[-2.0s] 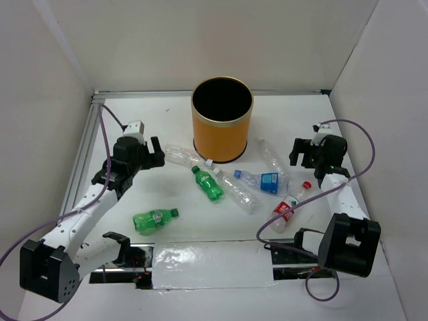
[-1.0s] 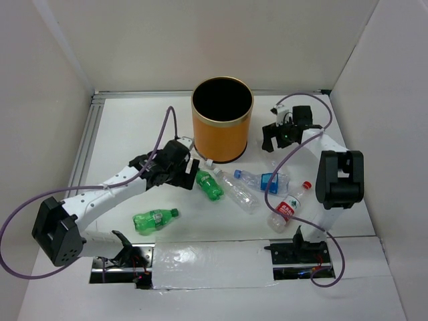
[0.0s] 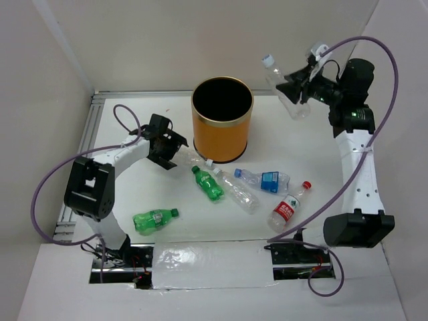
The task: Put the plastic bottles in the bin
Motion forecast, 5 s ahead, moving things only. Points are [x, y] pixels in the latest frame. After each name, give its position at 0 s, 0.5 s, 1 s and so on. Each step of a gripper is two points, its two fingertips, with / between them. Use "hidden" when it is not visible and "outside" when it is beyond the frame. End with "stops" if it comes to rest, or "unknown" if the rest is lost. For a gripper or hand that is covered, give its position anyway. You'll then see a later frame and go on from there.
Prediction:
clear bottle with white cap: [286, 88] [216, 91] [219, 106] hidden hidden hidden hidden hidden hidden hidden hidden
clear bottle with white cap: [187, 157] [186, 159] [181, 151] [202, 84] hidden hidden hidden hidden hidden hidden hidden
blue-label bottle: [263, 181] [263, 182] [263, 181] [263, 182] [264, 180] [266, 158] [252, 92] [223, 98] [225, 118] hidden [233, 120]
slim green bottle: [208, 184] [207, 187] [205, 189] [205, 189] [205, 189] [205, 189] [206, 189] [205, 186] [210, 160] [223, 117] [221, 121]
robot's left gripper: [176, 165]/[186, 147] [176, 163]/[183, 152] [164, 151]/[171, 144] [188, 65]/[198, 61] [209, 103]/[231, 106] [186, 153]/[208, 147] [194, 189]/[211, 175] [199, 194]/[211, 185] [199, 133]/[215, 127] [211, 101]/[229, 98] [174, 117]/[199, 113]
robot's right gripper: [276, 85]/[283, 77] [209, 88]/[212, 81] [223, 86]/[233, 68] [259, 165]/[267, 148] [262, 191]/[271, 176] [274, 170]/[275, 169] [253, 97]/[255, 94] [215, 102]/[223, 82] [259, 150]/[261, 148] [238, 196]/[246, 181] [233, 200]/[238, 185]

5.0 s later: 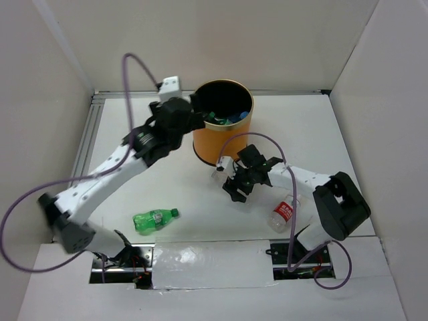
clear bottle with white cap: [234, 188] [212, 148] [215, 92] [212, 105] [217, 107] stops
wide green bottle: [154, 219] [154, 219] [154, 219] [152, 213] [163, 185] [201, 89] [226, 98] [233, 109] [233, 113] stops
red-label bottle: [288, 207] [288, 207] [288, 207] [288, 207] [288, 207] [288, 207] [288, 207] [288, 208] [291, 213] [300, 171] [296, 87]
robot's left gripper: [173, 117]/[199, 113] [153, 206]/[170, 189] [163, 217]/[173, 196] [153, 227]/[165, 208] [166, 200]/[176, 191] [207, 96]/[222, 95] [212, 102]/[235, 106] [210, 116]/[235, 123] [213, 140]/[238, 149] [202, 170]/[226, 177] [192, 184]/[215, 188]
robot's right gripper: [233, 200]/[238, 185] [222, 167]/[224, 147] [213, 105]/[223, 88] [239, 107]/[253, 87] [273, 149]/[282, 135] [292, 167]/[302, 157] [297, 179]/[312, 180] [298, 186]/[314, 191] [292, 192]/[302, 196] [291, 166]/[296, 168] [300, 62]/[306, 58]

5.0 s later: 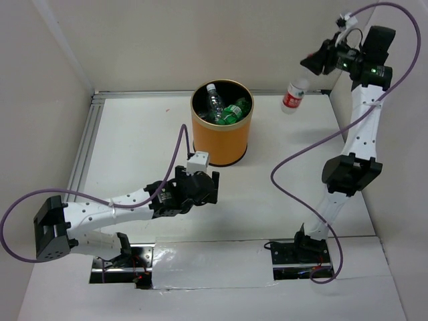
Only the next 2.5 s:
wide green bottle: [233, 113] [233, 113] [233, 114] [231, 114] [225, 115] [223, 115]
red-label bottle: [298, 88] [233, 62] [229, 76] [228, 83] [235, 97] [238, 101]
robot's left gripper: [192, 184]/[215, 188] [185, 192]/[208, 194] [180, 194]/[203, 195] [181, 192]/[204, 194] [181, 192]/[204, 193] [186, 188]/[209, 190]
robot's right gripper: [300, 62]/[306, 57] [237, 38]/[242, 30] [230, 59]/[235, 52] [227, 61]/[233, 53] [229, 97]/[242, 80] [247, 73]/[267, 55]

